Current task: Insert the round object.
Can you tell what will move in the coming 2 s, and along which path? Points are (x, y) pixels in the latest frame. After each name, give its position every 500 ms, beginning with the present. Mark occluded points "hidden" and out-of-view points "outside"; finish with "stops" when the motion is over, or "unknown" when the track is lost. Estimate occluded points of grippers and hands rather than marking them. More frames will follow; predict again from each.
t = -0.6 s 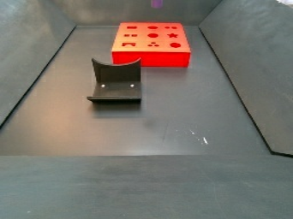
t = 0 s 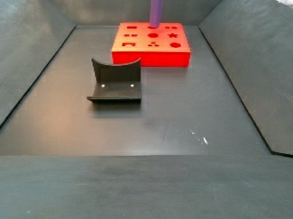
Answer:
purple round peg: (156, 13) (156, 16) (155, 18) (154, 18) (152, 21)

